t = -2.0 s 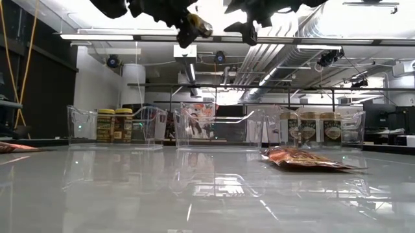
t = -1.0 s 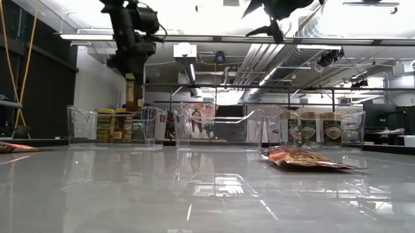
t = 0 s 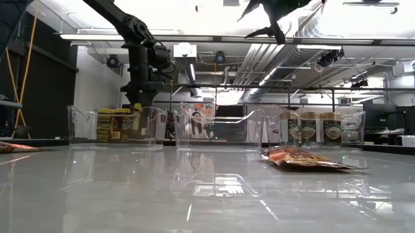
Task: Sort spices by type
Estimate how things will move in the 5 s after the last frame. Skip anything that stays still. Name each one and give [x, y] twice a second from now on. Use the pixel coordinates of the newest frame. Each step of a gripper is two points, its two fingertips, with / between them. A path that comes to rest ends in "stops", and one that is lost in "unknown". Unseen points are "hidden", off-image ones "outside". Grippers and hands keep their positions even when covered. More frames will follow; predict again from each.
orange seasoning packet: [12, 148] [12, 148] [12, 148] [12, 148] [12, 148] [11, 148] [24, 145] [90, 133] [156, 121] [210, 118] [213, 142]
robot's left gripper: [139, 115]/[146, 115] [141, 112]/[150, 113] [149, 84]/[159, 77] [61, 91]/[79, 89] [21, 123]/[48, 129] [3, 143]/[33, 154] [23, 153]/[34, 155] [163, 85]/[163, 85] [212, 63]/[212, 63] [210, 118]/[210, 118] [206, 109]/[209, 110]
robot's right gripper: [236, 22]/[244, 38] [236, 22]/[244, 38] [236, 22]/[243, 38] [234, 21]/[242, 37] [235, 22]/[242, 38] [235, 22]/[242, 38] [235, 23]/[243, 40] [233, 17]/[240, 34] outside stops

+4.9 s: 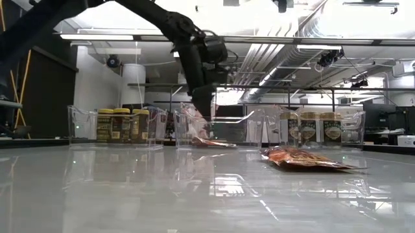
orange seasoning packet: hidden hidden hidden hidden hidden hidden [77, 122] [165, 92] [214, 98] [220, 125] [225, 134]
robot's left gripper: [207, 119]/[209, 120] [184, 77]/[189, 66] outside/[5, 69] outside outside outside [108, 103]/[108, 102] [189, 69]/[190, 69] [218, 96]/[218, 96] [221, 116]/[221, 116] [222, 114]/[220, 117]
robot's right gripper: outside outside [249, 2]/[254, 21] [250, 7]/[256, 24] [250, 0]/[256, 20] [249, 5]/[256, 23] [249, 5]/[256, 23] [248, 3]/[254, 21] [248, 3]/[255, 21] stops

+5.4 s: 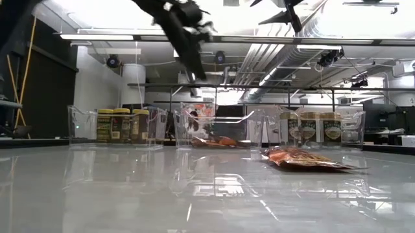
orange seasoning packet: [305, 159] [305, 159] [305, 159] [305, 159] [308, 159] [322, 157] [306, 128] [262, 96] [242, 112] [227, 128] [230, 139]
robot's left gripper: [204, 80]/[205, 80] [177, 42]/[179, 36] [172, 38]/[174, 31] [172, 38]/[173, 31] [170, 42]/[171, 35] [170, 42]/[171, 35] [170, 41]/[172, 35] [173, 31]/[176, 26] outside outside outside
robot's right gripper: [250, 8]/[257, 24] [266, 26]/[275, 49] [314, 97]/[316, 100] [287, 104]/[326, 122] [259, 138]/[316, 153] [281, 159]/[338, 161] [304, 152]/[307, 152] [228, 55]/[228, 56] [217, 95]/[217, 96] [223, 116]/[225, 115] [225, 82]/[228, 86]

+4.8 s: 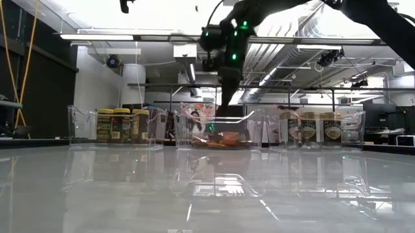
orange seasoning packet: hidden hidden hidden hidden hidden hidden [304, 81] [235, 88] [233, 125] [233, 134] [233, 133]
robot's left gripper: outside outside [164, 11]/[167, 2] [166, 14]/[169, 5] [167, 14]/[169, 5] [167, 13]/[169, 5] [168, 10]/outside outside outside outside outside
robot's right gripper: [224, 109]/[226, 108] [265, 49]/[267, 64] outside outside outside outside [277, 70]/[278, 72] [227, 78]/[228, 79] [230, 123]/[231, 123] [226, 117]/[227, 113] [224, 86]/[229, 90]

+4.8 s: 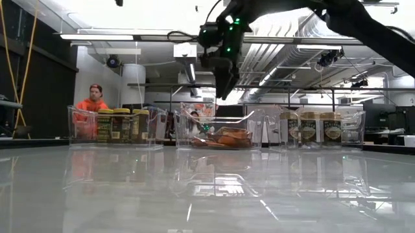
robot's left gripper: outside [153, 18]/[153, 17] [149, 32]/[149, 32] [129, 52]/[129, 52] [124, 55]/[124, 55] [126, 53]/[126, 53] [123, 66]/[123, 66] [121, 77]/[121, 77] stops
robot's right gripper: [219, 99]/[224, 101] [243, 64]/[246, 67] [290, 51]/[290, 52] [319, 47]/[319, 48] [352, 31]/[352, 31] [355, 29]/[355, 29] [340, 10]/[340, 10] [322, 19]/[322, 19] [319, 41]/[319, 41] [325, 75]/[324, 75] [331, 113]/[331, 113]

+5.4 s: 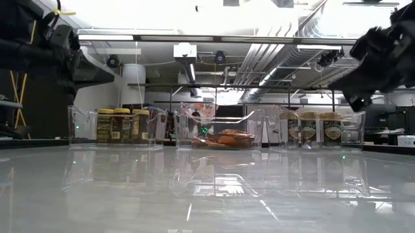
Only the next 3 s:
robot's left gripper: [114, 79]/[114, 79] [110, 53]/[110, 53] stops
robot's right gripper: [329, 91]/[329, 91] [333, 44]/[333, 44] [332, 48]/[332, 48] stops

